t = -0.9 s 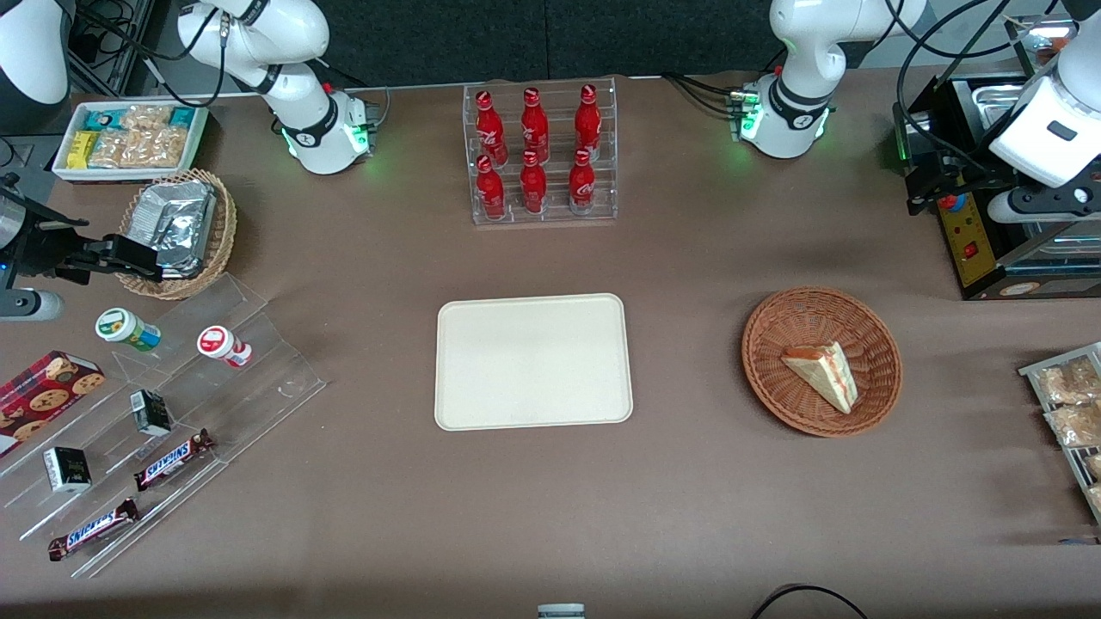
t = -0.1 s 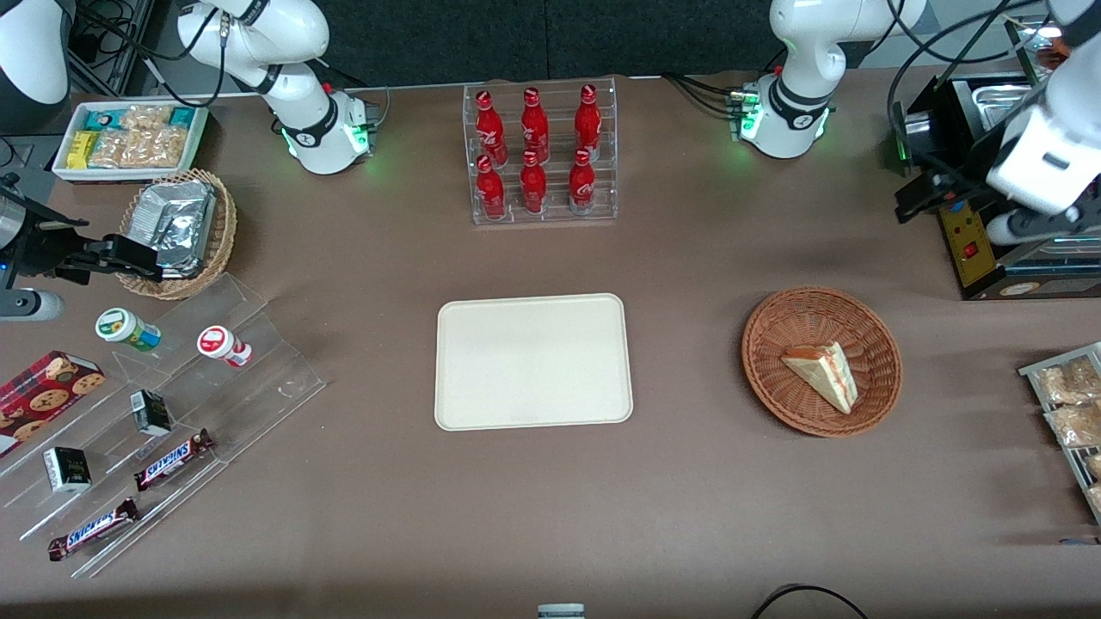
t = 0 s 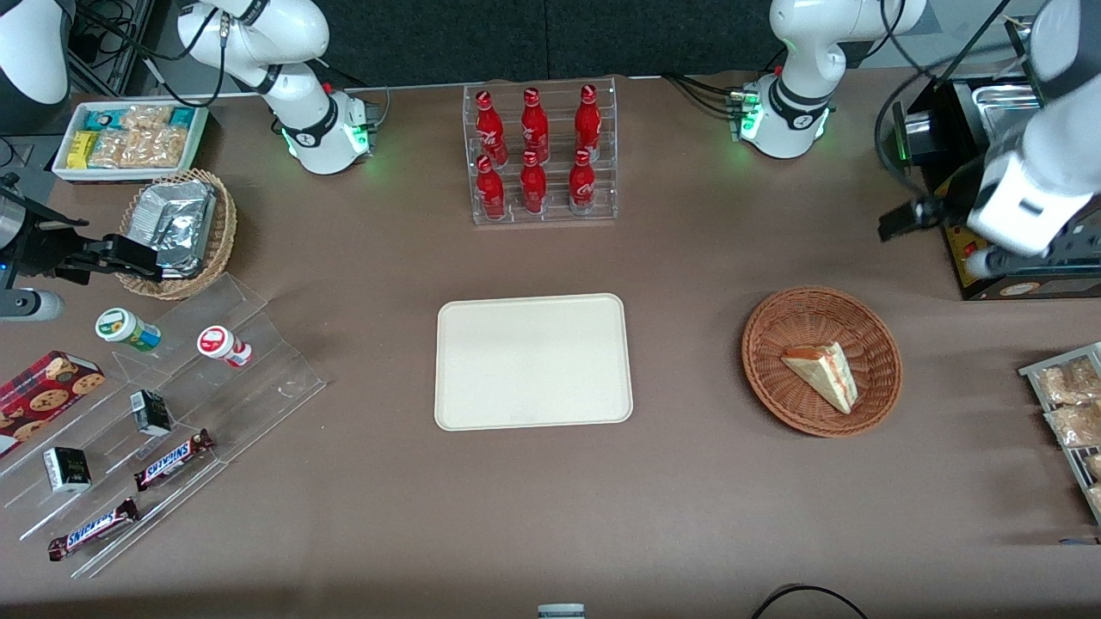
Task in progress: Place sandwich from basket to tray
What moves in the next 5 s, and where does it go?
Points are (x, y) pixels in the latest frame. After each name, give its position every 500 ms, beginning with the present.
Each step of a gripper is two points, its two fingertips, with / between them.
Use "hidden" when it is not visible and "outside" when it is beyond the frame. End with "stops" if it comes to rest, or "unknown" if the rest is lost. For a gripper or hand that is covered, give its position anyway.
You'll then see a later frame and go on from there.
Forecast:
triangular sandwich: (824, 373) (824, 373) (824, 373) (824, 373) (825, 374) (808, 369) (712, 350) (593, 340) (542, 356) (538, 367) (538, 368)
gripper: (884, 235)/(946, 221) (864, 320)/(905, 288) (832, 356)/(863, 322) (810, 371)/(839, 338) (808, 369)/(832, 345) (818, 365)/(827, 356) (694, 324)/(704, 319) (584, 310)/(593, 309) (539, 333)/(548, 333) (538, 353)/(548, 353) (518, 354)/(559, 353)

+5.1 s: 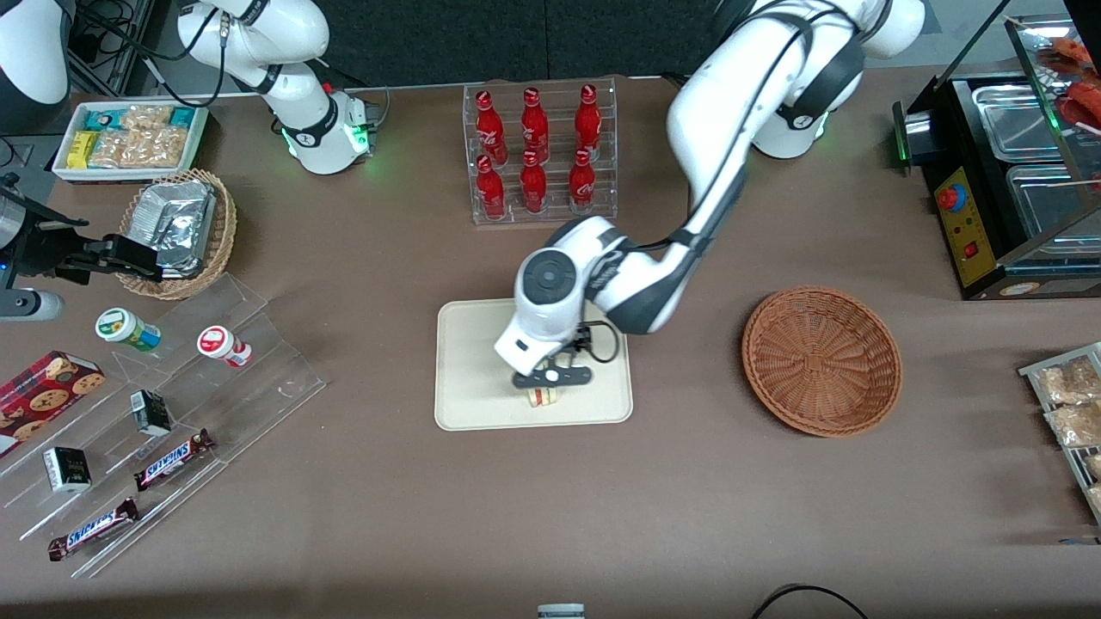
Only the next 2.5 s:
gripper: (525, 357)/(571, 353) (618, 337)/(668, 336) (719, 319)/(769, 322) (800, 286)/(855, 289) (869, 241)/(935, 241) (884, 232)/(954, 232)

